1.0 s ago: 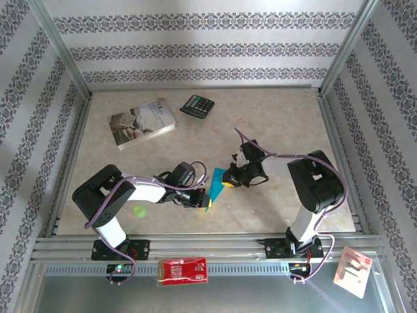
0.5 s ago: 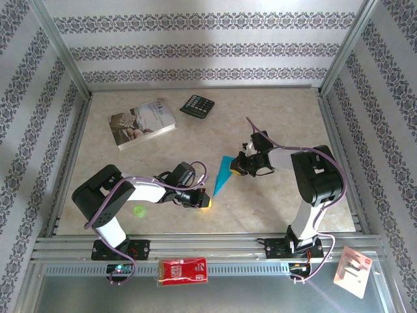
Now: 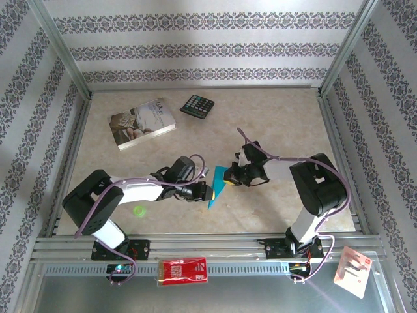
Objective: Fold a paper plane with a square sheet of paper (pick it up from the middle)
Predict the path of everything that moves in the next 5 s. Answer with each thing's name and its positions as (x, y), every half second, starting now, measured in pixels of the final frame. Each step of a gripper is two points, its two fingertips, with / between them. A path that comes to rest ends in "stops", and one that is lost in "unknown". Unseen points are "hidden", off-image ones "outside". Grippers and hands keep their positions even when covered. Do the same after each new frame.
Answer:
robot's left gripper: (212, 198)/(214, 198) (214, 199)/(214, 199) (214, 199)/(214, 199) (214, 199)/(214, 199) (198, 177)/(204, 175) (174, 175)/(182, 171) (174, 177)/(182, 173) (178, 179)/(186, 174) (185, 187)/(194, 182) (199, 189)/(208, 185) (208, 181)/(217, 179)
robot's right gripper: (224, 180)/(224, 180) (222, 181)/(223, 181) (225, 175)/(226, 176) (237, 160)/(237, 161) (223, 167)/(233, 169) (209, 180)/(227, 179) (219, 179)/(230, 178) (227, 175)/(227, 175) (218, 179)/(219, 179) (222, 183)/(222, 183) (221, 182)/(221, 182)

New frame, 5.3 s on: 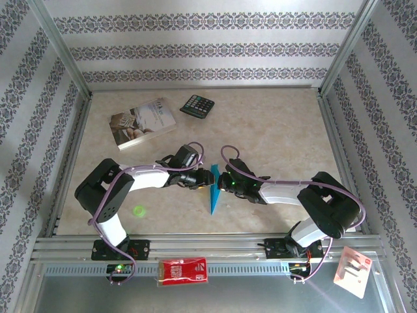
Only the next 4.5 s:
robot's left gripper: (209, 184)/(214, 183) (205, 182)/(205, 182) (202, 181)/(202, 180) (200, 180)/(204, 178) (186, 167)/(195, 163) (127, 142)/(150, 137) (111, 155)/(134, 151) (121, 147)/(143, 147) stops
robot's right gripper: (220, 181)/(220, 181) (223, 179)/(223, 179) (224, 179)/(224, 179) (222, 175)/(226, 176) (232, 161)/(242, 164) (268, 138)/(292, 140) (279, 148)/(302, 152) (275, 143)/(297, 146) stops

